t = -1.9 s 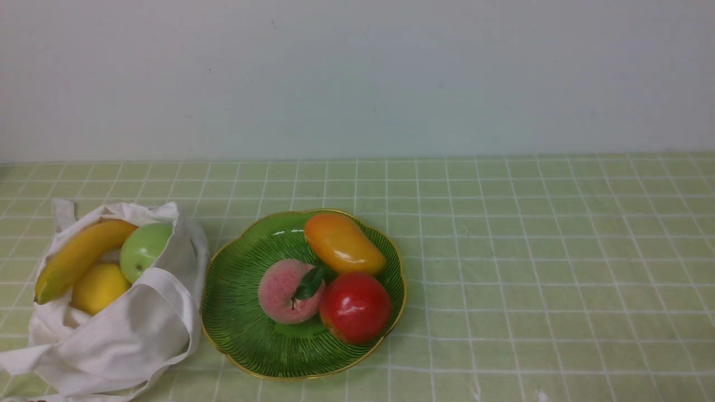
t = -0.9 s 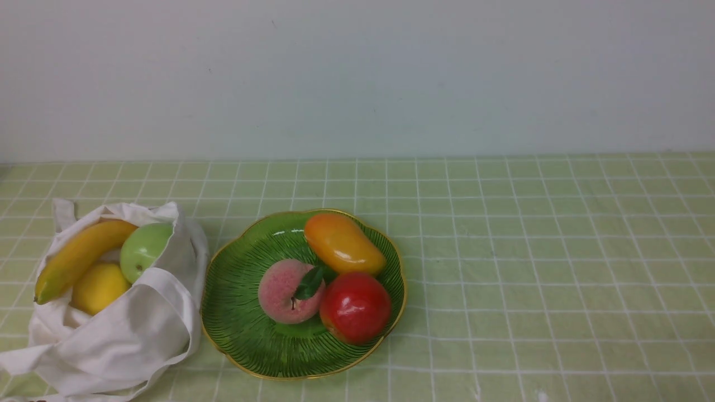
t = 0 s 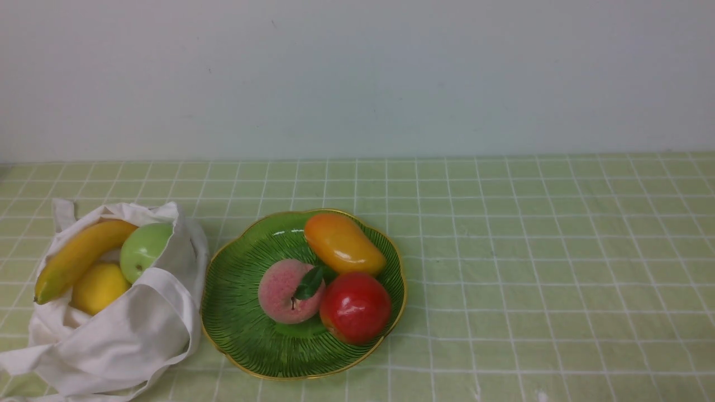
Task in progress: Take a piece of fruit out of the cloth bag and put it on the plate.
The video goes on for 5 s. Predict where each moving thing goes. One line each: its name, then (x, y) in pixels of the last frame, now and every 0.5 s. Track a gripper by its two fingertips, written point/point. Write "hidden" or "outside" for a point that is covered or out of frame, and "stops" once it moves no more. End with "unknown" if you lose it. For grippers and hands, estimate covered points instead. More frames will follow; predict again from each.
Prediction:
yellow banana: (80, 254) (80, 254) (80, 254) (80, 254) (77, 255) (80, 255) (77, 240) (64, 205) (84, 157) (231, 197) (257, 251)
robot's left gripper: outside (96, 399)/(96, 399) (62, 335)/(62, 335) (18, 243)/(48, 242) (28, 262)/(71, 265) (50, 259)/(90, 259) (70, 275)/(103, 276) (22, 238)/(57, 239) outside/(35, 186) (209, 233)/(239, 234) (213, 258)/(242, 261)

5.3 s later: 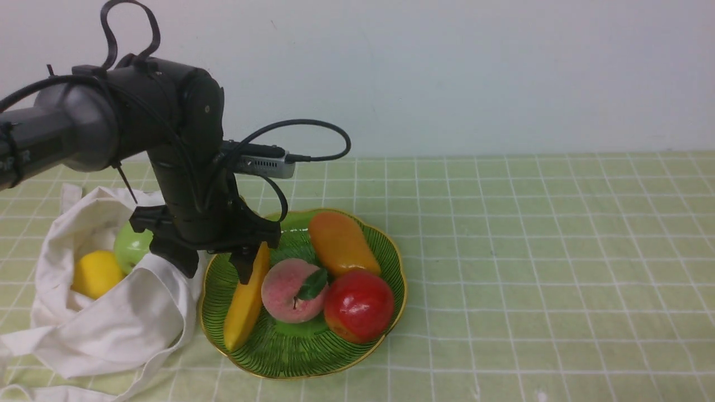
robot's left gripper: (198, 273)/(243, 279) (198, 231)/(250, 238) (176, 155)/(177, 155) (59, 324)/(59, 324) (46, 365)/(46, 365) (45, 365)/(45, 365) outside outside stops

